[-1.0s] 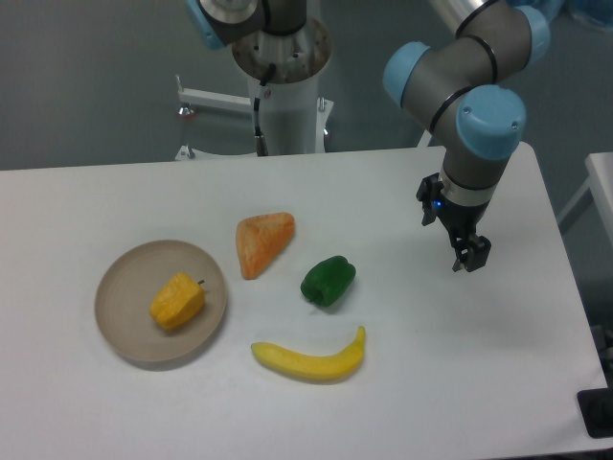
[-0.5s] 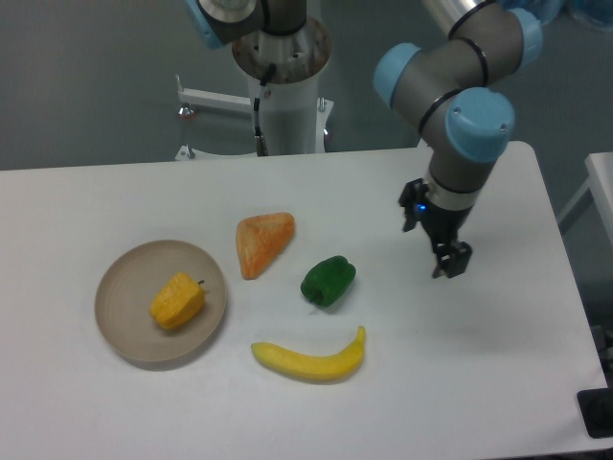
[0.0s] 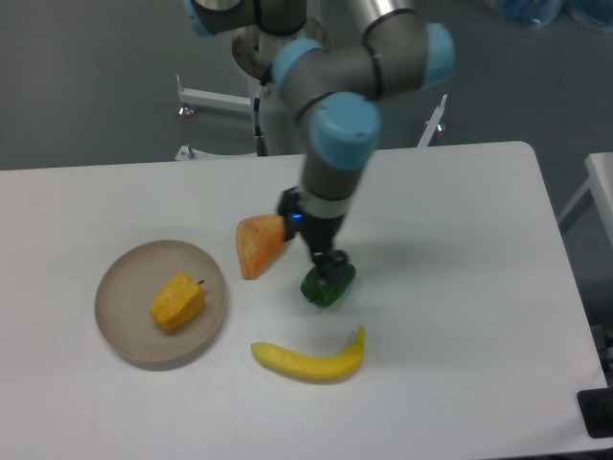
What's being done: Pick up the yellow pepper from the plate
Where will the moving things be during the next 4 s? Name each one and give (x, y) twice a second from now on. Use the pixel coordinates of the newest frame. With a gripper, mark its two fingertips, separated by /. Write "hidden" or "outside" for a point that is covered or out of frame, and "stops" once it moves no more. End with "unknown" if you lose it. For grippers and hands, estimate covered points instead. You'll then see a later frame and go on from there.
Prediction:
yellow pepper: (177, 301) (177, 301) (177, 301) (172, 301) (187, 287) (276, 267) (365, 248) (419, 226) (428, 224)
gripper: (313, 282)/(284, 239) (217, 291)/(184, 253) (188, 306)/(153, 273) (179, 302)/(170, 294) (178, 288)/(177, 287) (275, 269)/(274, 268) (368, 250)/(366, 249) (420, 233)/(418, 230) (434, 228)/(432, 226)

